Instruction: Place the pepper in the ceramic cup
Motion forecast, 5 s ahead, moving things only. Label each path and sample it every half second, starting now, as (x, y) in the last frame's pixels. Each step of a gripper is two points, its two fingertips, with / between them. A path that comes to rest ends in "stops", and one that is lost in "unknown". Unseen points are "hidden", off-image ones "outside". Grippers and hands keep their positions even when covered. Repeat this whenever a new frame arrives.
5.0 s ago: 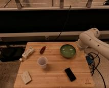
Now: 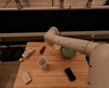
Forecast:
robot's right gripper: (53, 51)/(46, 43) (51, 51)/(43, 44) (49, 52)/(41, 45) (47, 52)/(39, 46) (47, 52)/(39, 47) (47, 53)/(38, 48) (47, 53)/(38, 49) (46, 54)/(38, 50) (46, 54)/(38, 50) (46, 54)/(38, 50) (46, 55)/(37, 51)

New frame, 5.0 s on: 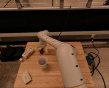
robot's right gripper: (46, 55)/(37, 51) (46, 55)/(37, 51) (45, 55)/(37, 52) (42, 54)/(39, 53) (41, 54)/(41, 53) (42, 52)/(41, 52) (42, 52)/(41, 51) (42, 52)/(42, 51) (43, 52)/(42, 52) (43, 54)/(43, 53) (43, 56)/(42, 55)

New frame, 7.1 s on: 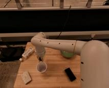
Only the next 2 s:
dark red pepper: (40, 58) (41, 59) (41, 56) (42, 57) (41, 59)
robot's right gripper: (42, 62)/(41, 62) (41, 63)/(41, 63) (42, 60)/(41, 59) (43, 60)/(42, 60) (43, 63)/(42, 62)

